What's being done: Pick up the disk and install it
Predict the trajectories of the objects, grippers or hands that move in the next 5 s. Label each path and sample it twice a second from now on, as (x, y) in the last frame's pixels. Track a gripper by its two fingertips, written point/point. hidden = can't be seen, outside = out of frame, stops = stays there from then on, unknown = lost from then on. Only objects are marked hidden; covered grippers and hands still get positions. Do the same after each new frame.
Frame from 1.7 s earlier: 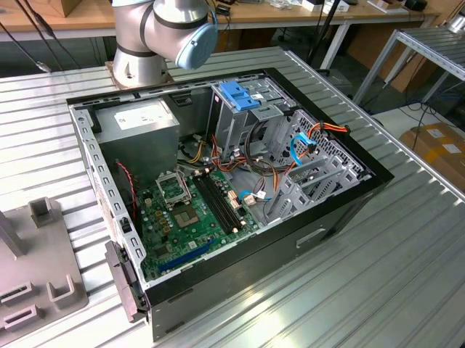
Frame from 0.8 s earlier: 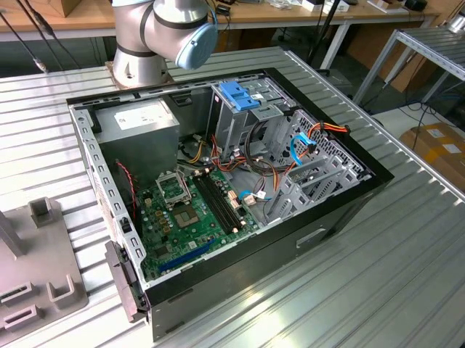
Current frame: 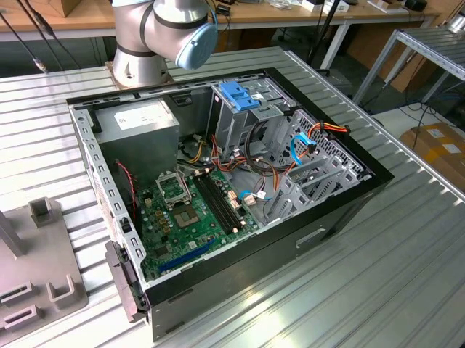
hard disk in blue caddy: hidden hidden hidden hidden hidden hidden hidden (4, 110) (7, 99) (11, 88) (15, 76)

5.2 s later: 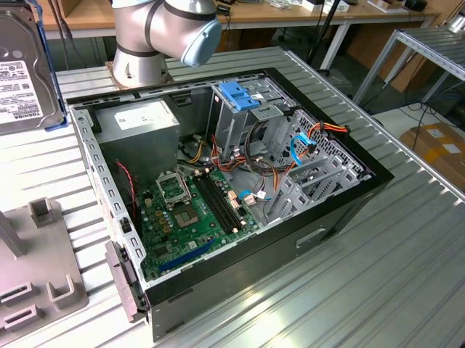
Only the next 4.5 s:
hard disk in blue caddy: (16, 72) (27, 70) (40, 69) (53, 67) (68, 64) (84, 62) (101, 60) (117, 58) (132, 57) (141, 56)
gripper: outside outside outside (11, 36)/(15, 48) (32, 34)/(36, 46) (56, 32)/(61, 43) (75, 31)/(81, 41) (94, 29)/(101, 39) (114, 28)/(121, 37) (125, 27)/(133, 36)

